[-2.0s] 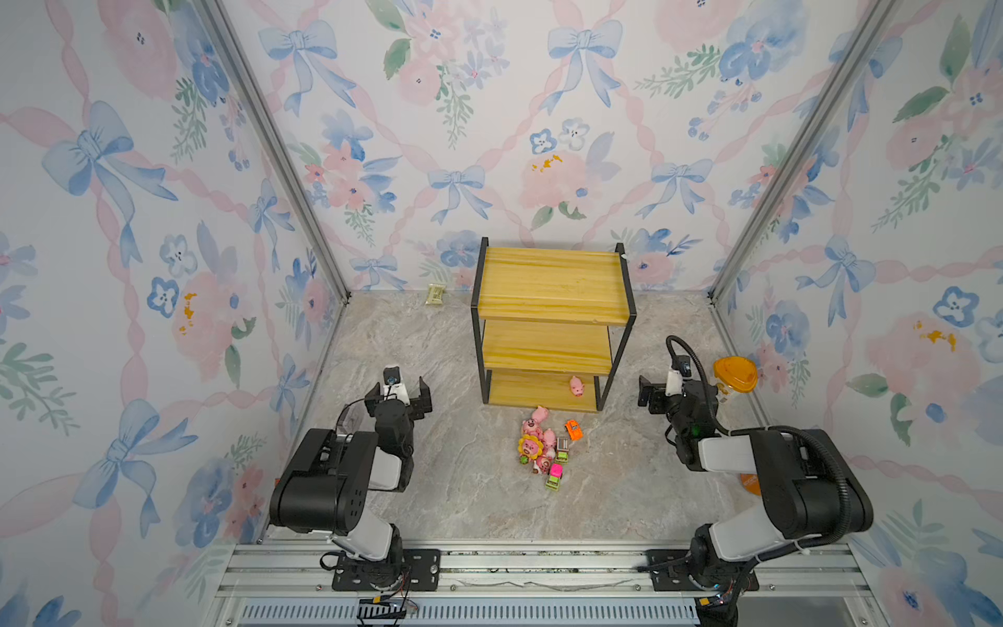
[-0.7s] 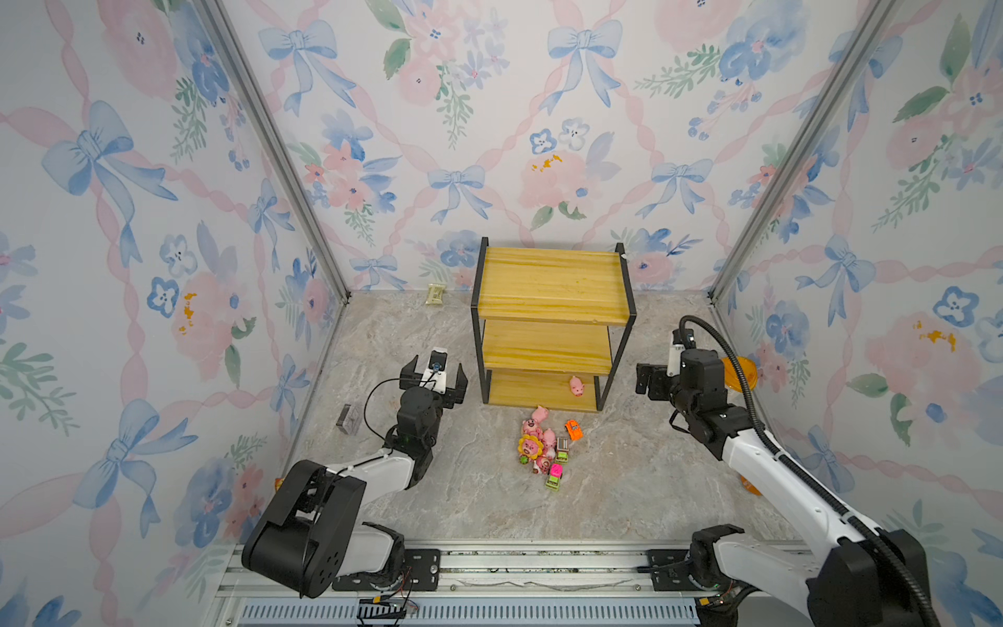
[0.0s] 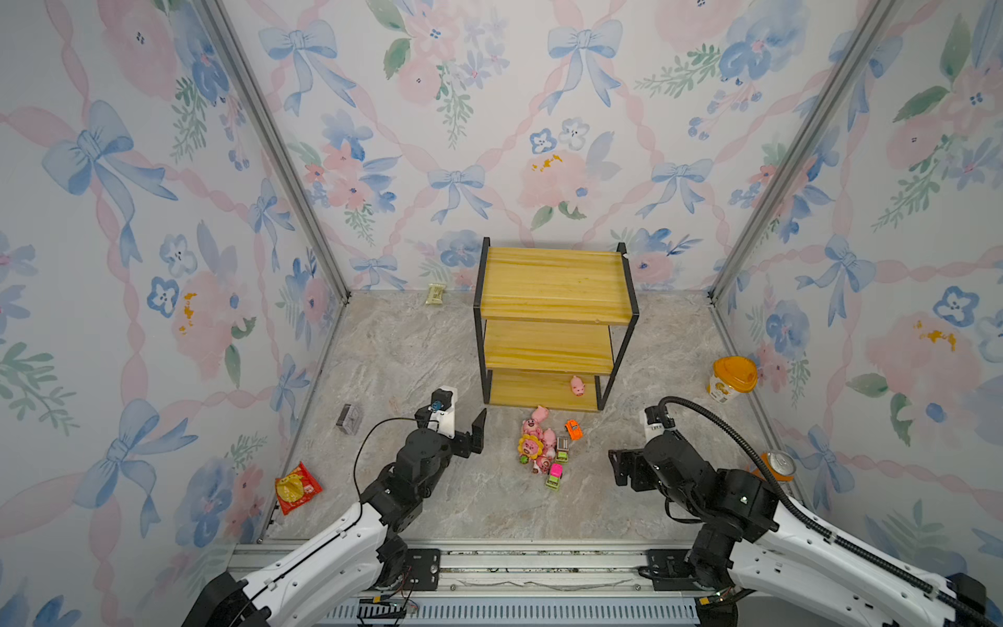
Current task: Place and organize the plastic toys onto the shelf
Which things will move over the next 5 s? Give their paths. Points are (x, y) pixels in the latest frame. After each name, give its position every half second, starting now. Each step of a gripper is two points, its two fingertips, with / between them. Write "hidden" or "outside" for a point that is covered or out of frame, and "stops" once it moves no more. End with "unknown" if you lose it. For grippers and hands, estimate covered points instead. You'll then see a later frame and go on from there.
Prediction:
robot's left gripper: (446, 401)/(484, 411) (464, 430)/(498, 443) (489, 444)/(516, 463) (512, 438)/(536, 455) (520, 439)/(542, 453) (522, 440)/(544, 453) (527, 439)/(543, 448) (513, 449)/(529, 458) (515, 452)/(533, 461) stops
robot's right gripper: (609, 455)/(649, 450) (595, 469)/(633, 461) (588, 470)/(625, 463) stops

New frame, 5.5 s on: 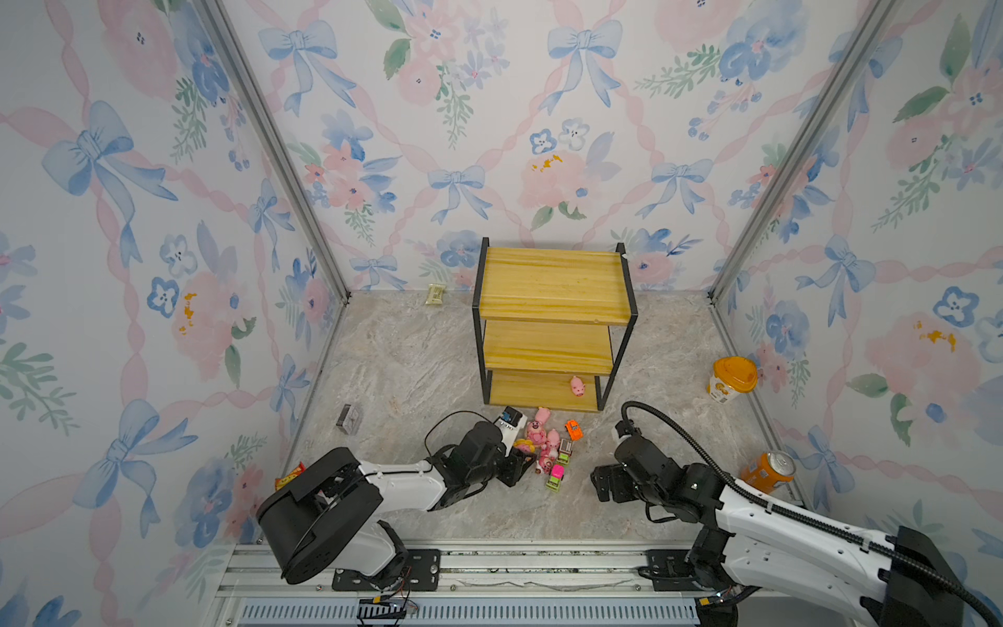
pink bear toy with yellow sunflower petals: (525, 448) (538, 405) (547, 362) (538, 321) (536, 284) (545, 274) (550, 270) stops
robot's left gripper: (522, 449)/(534, 457) (539, 410)/(552, 421) (555, 351)/(568, 364) (541, 316)/(554, 328) (533, 275)/(547, 286) (549, 270)/(561, 279) stops

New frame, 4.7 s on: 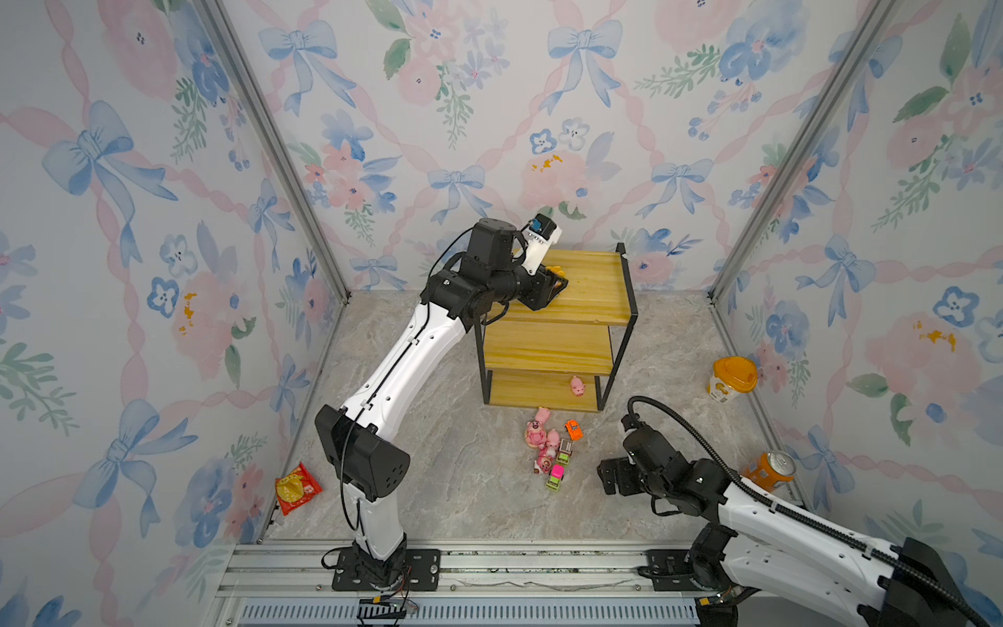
robot's left gripper: (549, 272)/(566, 283) (548, 272)/(567, 284) (543, 276)/(563, 288) (528, 271)/(551, 286) (522, 379)/(542, 395) (509, 445)/(529, 457) (516, 448)/(536, 459) (518, 434)/(542, 441) (524, 430)/(548, 434) (526, 431)/(544, 432) (511, 434)/(527, 436)

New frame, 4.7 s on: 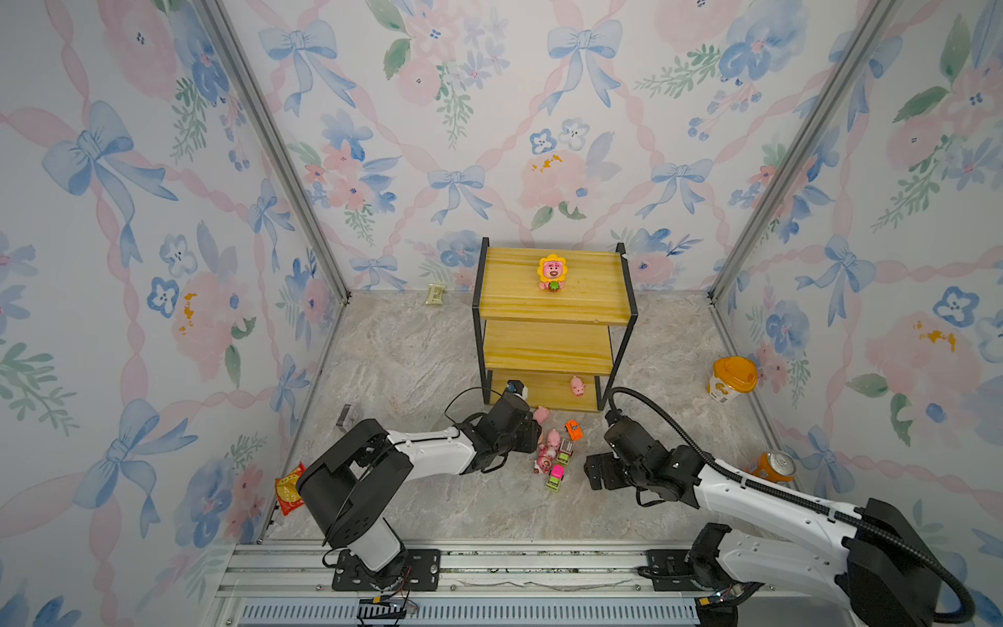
robot's left gripper: (522, 428)/(539, 431) (505, 439)/(524, 442) (503, 448)/(524, 453) (503, 447)/(524, 452) (507, 444)/(528, 449) stops

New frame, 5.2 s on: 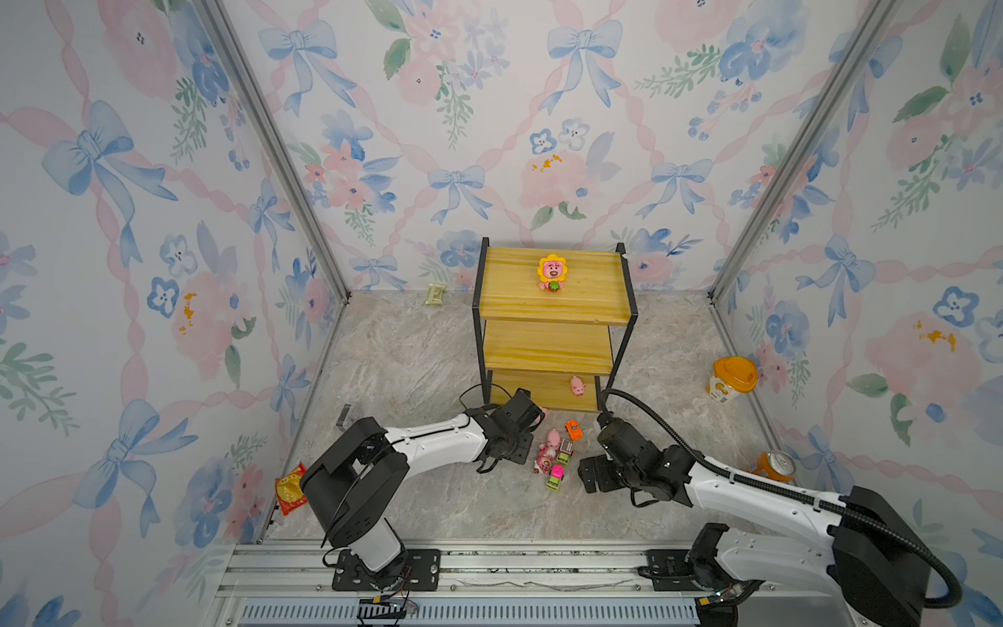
round pink bear toy: hidden (525, 419) (528, 383) (532, 342) (536, 300) (517, 281) (517, 282) (522, 277) (517, 272) stops
robot's left gripper: (507, 441)/(523, 447) (508, 434)/(525, 440) (516, 408)/(534, 414) (523, 365)/(542, 371) (523, 310)/(545, 317) (505, 292)/(525, 296) (503, 294)/(523, 299) (507, 290)/(526, 294) (500, 286)/(520, 289) stops

